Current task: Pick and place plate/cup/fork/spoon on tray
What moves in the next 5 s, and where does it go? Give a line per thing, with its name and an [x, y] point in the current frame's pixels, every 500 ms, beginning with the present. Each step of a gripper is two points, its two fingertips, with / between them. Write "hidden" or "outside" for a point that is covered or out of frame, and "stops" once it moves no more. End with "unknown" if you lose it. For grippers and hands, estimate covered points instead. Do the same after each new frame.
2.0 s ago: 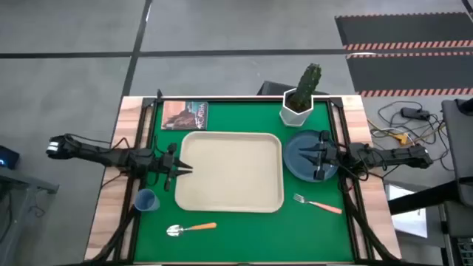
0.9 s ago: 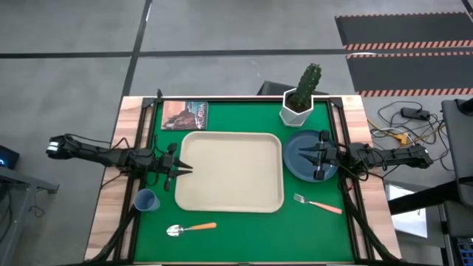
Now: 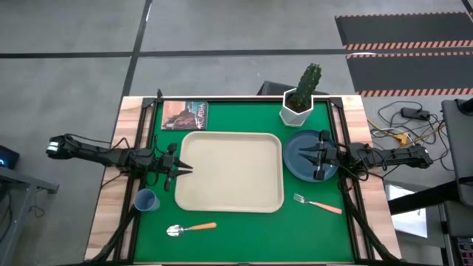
robot's left gripper: [192, 169]/[192, 171] [192, 169]/[192, 172] [192, 169]/[192, 171] [192, 169]/[192, 171] [192, 168]/[192, 170] [191, 159]/[191, 161] [185, 149]/[185, 151] [191, 152]/[190, 154] [200, 156]/[199, 157] [218, 173]/[218, 173] [166, 203]/[166, 203]

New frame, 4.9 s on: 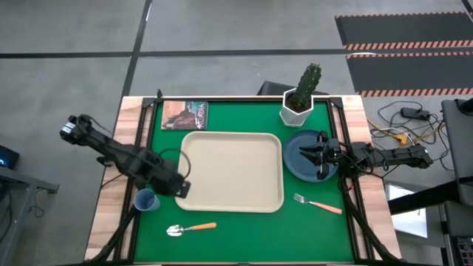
blue cup: [147, 200] hidden [147, 200] [145, 200] hidden [191, 174] hidden [193, 146] [193, 146] hidden hidden
robot's left gripper: [172, 196]/[172, 196] [154, 213]/[154, 213] [150, 205]/[156, 207] [152, 205]/[152, 205] [150, 202]/[150, 202] [179, 183]/[179, 183] [198, 158]/[198, 158] [198, 150]/[198, 150] [198, 151]/[198, 151] [197, 149]/[199, 152] [195, 147]/[199, 151]

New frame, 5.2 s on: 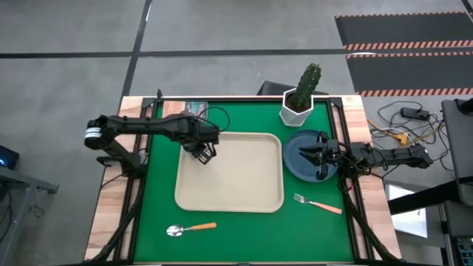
robot's left gripper: [194, 145]/[198, 149] [207, 140]/[210, 145] [206, 140]/[210, 145] [217, 166]/[217, 168] [199, 161]/[199, 161] [191, 154]/[191, 154] [186, 152]/[186, 152] [183, 139]/[183, 139] stops
robot's right gripper: [298, 153]/[299, 151] [298, 154]/[298, 151] [298, 154]/[298, 151] [298, 154]/[298, 151] [300, 149]/[300, 147] [301, 153]/[300, 151] [291, 156]/[291, 153] [301, 168]/[302, 166] [300, 177]/[301, 175] [298, 180]/[299, 177] [293, 185]/[295, 178]

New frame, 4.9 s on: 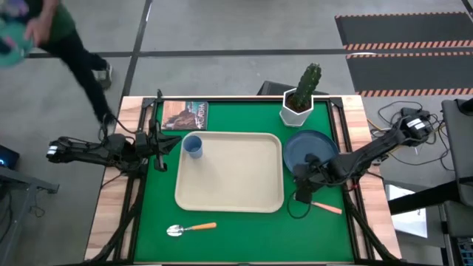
blue plate: [310, 156] [310, 156] [310, 156] [308, 156] [299, 157] [271, 159] [243, 163] [235, 168] stops
robot's right gripper: [294, 185]/[295, 178] [292, 179]/[294, 172] [293, 178]/[294, 176] [295, 178]/[295, 178] [291, 179]/[291, 179] [266, 186]/[266, 186] [243, 189]/[243, 189] [239, 194]/[239, 194] [239, 196]/[238, 191] [267, 197]/[267, 189] [318, 209]/[320, 203]

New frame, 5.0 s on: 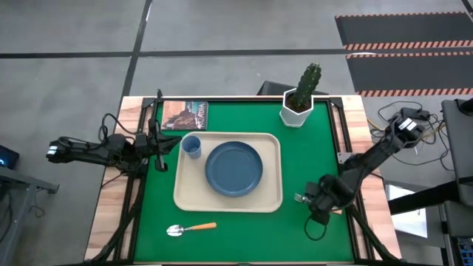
fork with pink handle: [318, 204] hidden [316, 203] [301, 194] [280, 190] [270, 182] [271, 170] stops
robot's right gripper: [318, 209]/[320, 203] [315, 205]/[316, 201] [312, 204]/[313, 203] [298, 192]/[299, 192] [277, 185]/[278, 185] [267, 178]/[269, 178] [270, 167]/[271, 167] [265, 168]/[269, 168] [266, 165]/[272, 163] [264, 160]/[264, 159] [265, 152]/[266, 151]

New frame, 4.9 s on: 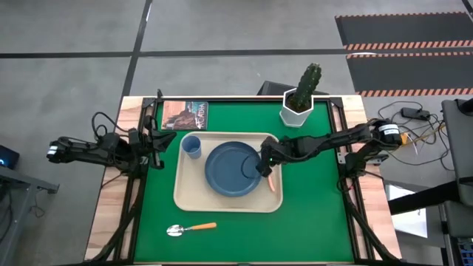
blue cup: [191, 147] [191, 147] [191, 147] [191, 147] [197, 164] stops
blue plate: [234, 169] [234, 169] [234, 169] [234, 169] [244, 175] stops
beige tray: [228, 172] [228, 172] [228, 172] [228, 172] [239, 180] stops
robot's left gripper: [177, 133]/[177, 133] [177, 133]/[177, 133] [177, 134]/[177, 134] [177, 133]/[177, 133] [177, 133]/[177, 133] [178, 134]/[178, 134] [194, 137]/[194, 137] [196, 136]/[196, 136] [195, 136]/[195, 136] [202, 160]/[202, 160] [189, 213]/[189, 213]
robot's right gripper: [264, 155]/[264, 155] [261, 149]/[266, 147] [261, 150]/[266, 148] [262, 150]/[264, 149] [263, 145]/[263, 145] [264, 133]/[264, 133] [263, 145]/[263, 145] [278, 162]/[278, 162] [279, 167]/[282, 163] [278, 170]/[280, 166] [279, 169]/[280, 167]

